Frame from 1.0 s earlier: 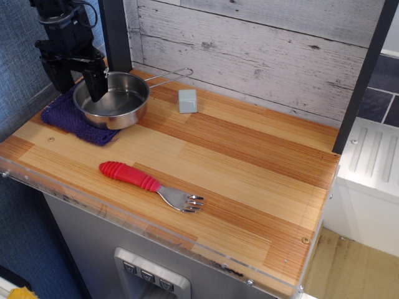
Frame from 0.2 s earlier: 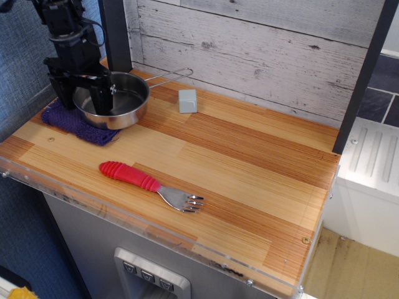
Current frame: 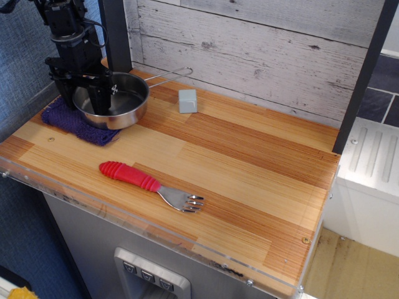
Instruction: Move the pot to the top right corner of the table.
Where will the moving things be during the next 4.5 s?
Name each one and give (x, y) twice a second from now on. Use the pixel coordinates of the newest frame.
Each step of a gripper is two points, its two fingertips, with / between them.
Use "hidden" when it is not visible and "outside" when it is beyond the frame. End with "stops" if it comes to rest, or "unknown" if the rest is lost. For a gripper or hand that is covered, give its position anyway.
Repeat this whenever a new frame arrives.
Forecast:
small steel pot with wire handle: (114, 100) (119, 103) (121, 102) (158, 97) (198, 103) (241, 139) (270, 149) stops
black robot gripper: (74, 110)/(102, 115) (83, 108)/(94, 113) (84, 103)/(93, 107) (120, 97)/(128, 101) (160, 102)/(168, 106) (208, 124)/(214, 130) (239, 132)/(245, 138) (229, 130)/(246, 143) (212, 130)/(239, 149) (206, 106)/(236, 127)

